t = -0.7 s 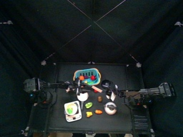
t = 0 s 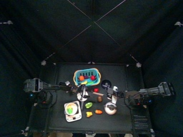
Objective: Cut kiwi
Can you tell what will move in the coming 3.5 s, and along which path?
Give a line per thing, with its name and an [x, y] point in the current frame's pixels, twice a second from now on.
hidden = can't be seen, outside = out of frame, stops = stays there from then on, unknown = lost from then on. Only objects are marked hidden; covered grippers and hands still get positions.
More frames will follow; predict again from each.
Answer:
toy knife with black handle: [96, 93] [96, 93] [96, 94] [96, 95] [97, 96] [97, 97] stops
robot's left gripper: [91, 93] [90, 93] [93, 93] [93, 95] [94, 97] [94, 99] stops

